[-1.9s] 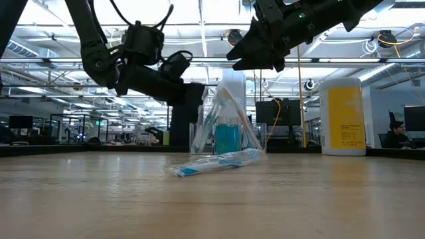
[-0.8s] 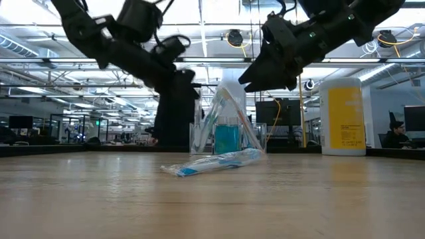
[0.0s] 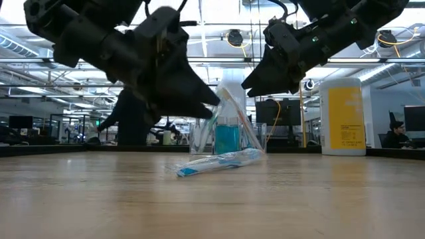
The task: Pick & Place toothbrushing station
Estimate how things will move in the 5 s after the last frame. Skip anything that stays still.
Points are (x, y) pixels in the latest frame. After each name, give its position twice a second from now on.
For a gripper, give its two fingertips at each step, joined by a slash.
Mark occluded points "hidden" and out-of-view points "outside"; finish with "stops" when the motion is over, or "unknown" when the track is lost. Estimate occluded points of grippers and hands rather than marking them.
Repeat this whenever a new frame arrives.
wrapped blue and white toothbrush: (218, 163) (221, 163) (219, 160) (187, 110) (162, 41) (168, 22) (180, 17) (189, 23) (193, 24) (195, 28) (207, 58)
robot's left gripper: (210, 113)/(215, 100) (213, 171)/(221, 169) (210, 174)/(211, 173) (181, 119)/(182, 119) (152, 31)/(153, 31) (169, 15)/(170, 14) (183, 15)/(183, 14) (192, 23)/(192, 22) (192, 25)/(192, 23) (191, 27)/(192, 22) (186, 47)/(189, 38)
robot's right gripper: (246, 84)/(251, 91) (243, 80)/(249, 88) (242, 78)/(248, 86) (240, 75)/(246, 83) (235, 67)/(241, 76) (207, 39)/(212, 53) (208, 9)/(208, 26) outside/(206, 15) (206, 11)/(206, 14) (205, 15)/(205, 17) (208, 46)/(208, 48)

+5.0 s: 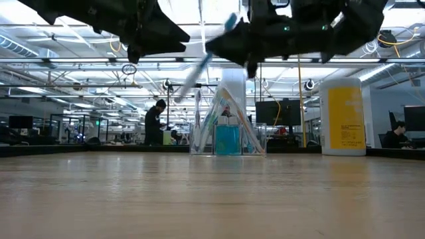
wrapped blue and white toothbrush: (207, 58) (260, 56) (262, 99) (257, 113) (247, 117) stops
robot's left gripper: (186, 47)/(189, 38) (180, 62)/(184, 54) (178, 67)/(182, 58) (178, 67)/(182, 59) (177, 68)/(181, 60) (175, 72)/(179, 65) (175, 72)/(178, 66) (176, 72)/(178, 65) (176, 72)/(178, 65) (176, 71)/(179, 65) (179, 59)/(179, 44)
robot's right gripper: (208, 46)/(208, 48) (257, 49)/(257, 49) (261, 86)/(262, 86) (257, 107)/(260, 107) (256, 94)/(263, 98) (285, 80)/(289, 92) outside/(422, 105) outside outside outside (302, 92)/(302, 92)

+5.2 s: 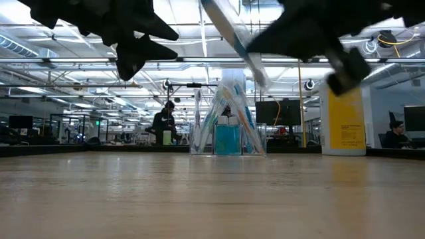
wrapped blue-handled toothbrush: (234, 36) (209, 49) (204, 60) (204, 69) (205, 78) (205, 81) (208, 78) (208, 75) (200, 74) (200, 66) (199, 67)
robot's left gripper: (176, 56)/(176, 39) (193, 52)/(195, 32) (209, 74)/(210, 52) (211, 79)/(212, 70) (212, 78)/(212, 74) (214, 78)/(214, 76) (214, 78)/(215, 76) (212, 72)/(212, 71) (201, 82)/(202, 82) (202, 75)/(202, 75) (202, 76)/(202, 75)
robot's right gripper: (253, 51)/(252, 51) (229, 52)/(229, 52) (224, 68)/(224, 68) (223, 68)/(223, 68) (222, 65)/(222, 65) (221, 64)/(221, 63) (219, 66)/(218, 61) (233, 75)/(233, 64) (226, 54)/(230, 52) (210, 49)/(215, 57) (205, 39)/(209, 48)

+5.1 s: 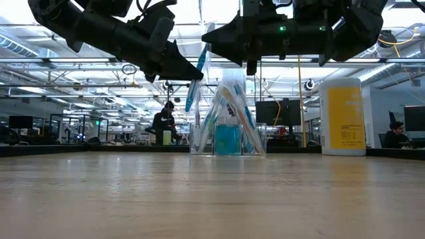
wrapped blue-handled toothbrush: (199, 68) (199, 71) (199, 75) (199, 79) (200, 85) (202, 90) (197, 94) (195, 79) (196, 87) (196, 102) (197, 117)
robot's left gripper: (201, 76)/(202, 76) (201, 78)/(201, 77) (200, 77)/(203, 74) (211, 64)/(215, 57) (207, 76)/(211, 70) (208, 75)/(209, 75) (203, 80)/(204, 80) (199, 58)/(200, 57) (200, 88)/(201, 88) (198, 107)/(200, 107) (196, 108)/(201, 108)
robot's right gripper: (206, 41)/(209, 48) (207, 46)/(208, 47) (208, 61)/(209, 61) (204, 56)/(204, 57) (205, 66)/(205, 67) (205, 66)/(206, 68) (210, 65)/(216, 70) (232, 66)/(237, 70) (230, 60)/(234, 63) stops

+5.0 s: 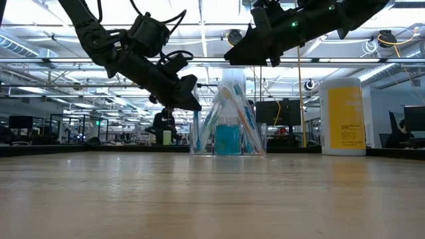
wrapped pale green toothbrush: hidden hidden hidden hidden hidden hidden (420, 149) (366, 116) (278, 61) (262, 81) (255, 92)
robot's left gripper: (196, 108)/(201, 108) (185, 101)/(193, 102) (185, 103)/(190, 96) (186, 100)/(189, 92) stops
robot's right gripper: (228, 57)/(234, 61) (229, 54)/(234, 62) (260, 72)/(264, 87) outside outside outside outside (384, 105)/(384, 105) (276, 36)/(277, 36) (258, 55)/(258, 55) (254, 77)/(254, 77)

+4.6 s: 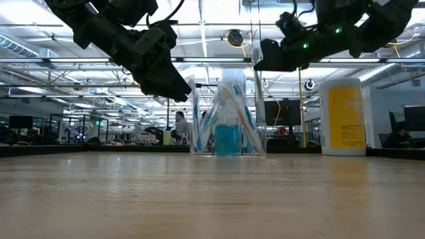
wrapped pale green toothbrush: (259, 88) (254, 93) (256, 104) (259, 115) (258, 120) stops
robot's left gripper: (186, 99)/(189, 91) (186, 99)/(189, 92) (186, 100)/(188, 93) (185, 101)/(187, 95) (163, 77)/(164, 68) (120, 35)/(115, 24) (102, 51)/(94, 44) (110, 68)/(105, 62) (110, 69)/(106, 62) (107, 70)/(94, 63) (110, 68)/(99, 61)
robot's right gripper: (257, 64)/(257, 64) (253, 74)/(253, 74) (259, 96)/(259, 96) (262, 104)/(265, 104) (274, 80)/(278, 82) (327, 17)/(319, 27) (355, 32)/(342, 41) (366, 44)/(352, 52) (351, 54)/(341, 60) (353, 62)/(342, 67) (353, 62)/(342, 67)

